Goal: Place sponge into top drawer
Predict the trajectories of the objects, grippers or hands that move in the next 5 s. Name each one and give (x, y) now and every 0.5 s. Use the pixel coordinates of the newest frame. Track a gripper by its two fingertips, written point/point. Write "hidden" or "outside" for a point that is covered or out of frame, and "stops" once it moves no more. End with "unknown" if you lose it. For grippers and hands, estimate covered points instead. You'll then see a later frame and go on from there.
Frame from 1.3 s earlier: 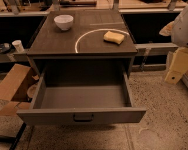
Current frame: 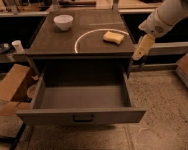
yellow sponge: (114, 38) (114, 38) (114, 38) (114, 38) (114, 38) (113, 38) (112, 37) (107, 37) (105, 37) (103, 38) (100, 48)
robot gripper: (135, 58)/(139, 28) (132, 57)/(138, 28) (127, 55)/(134, 27) (121, 52)/(129, 27) (115, 49)/(123, 27) (114, 45)/(119, 30) (113, 42)/(115, 33) (108, 42)/(110, 34) (106, 42)/(108, 34) (105, 42)/(107, 33) (102, 53)/(103, 44)

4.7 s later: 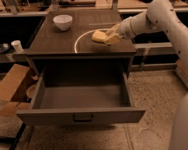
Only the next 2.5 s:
yellow sponge: (102, 38) (98, 54) (94, 70) (93, 81) (96, 83) (100, 84)
robot gripper: (105, 42)/(106, 33) (101, 58)/(101, 49) (97, 74)/(97, 65) (95, 85)/(95, 75) (96, 87)/(99, 73) (97, 89)/(104, 72)

